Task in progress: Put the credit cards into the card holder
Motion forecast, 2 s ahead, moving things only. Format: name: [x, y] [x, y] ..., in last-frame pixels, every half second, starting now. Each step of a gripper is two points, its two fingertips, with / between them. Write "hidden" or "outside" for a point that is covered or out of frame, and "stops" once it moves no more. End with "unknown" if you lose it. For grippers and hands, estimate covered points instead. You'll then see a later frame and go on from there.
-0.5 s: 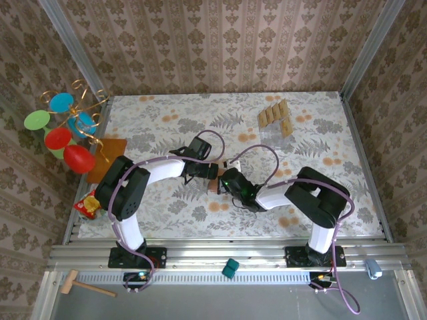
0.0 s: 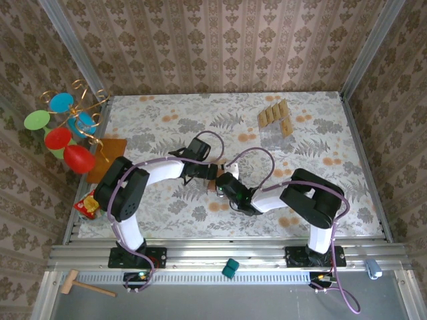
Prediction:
robot's left gripper: [192, 168]/[212, 172] [177, 146]/[199, 147] [132, 154]/[156, 155] [129, 156]/[152, 156] [130, 152]/[153, 153]
robot's right gripper: [219, 180]/[223, 179] [215, 167]/[237, 164] [293, 148]/[318, 155] [293, 149]/[316, 152] [289, 147]/[313, 149]

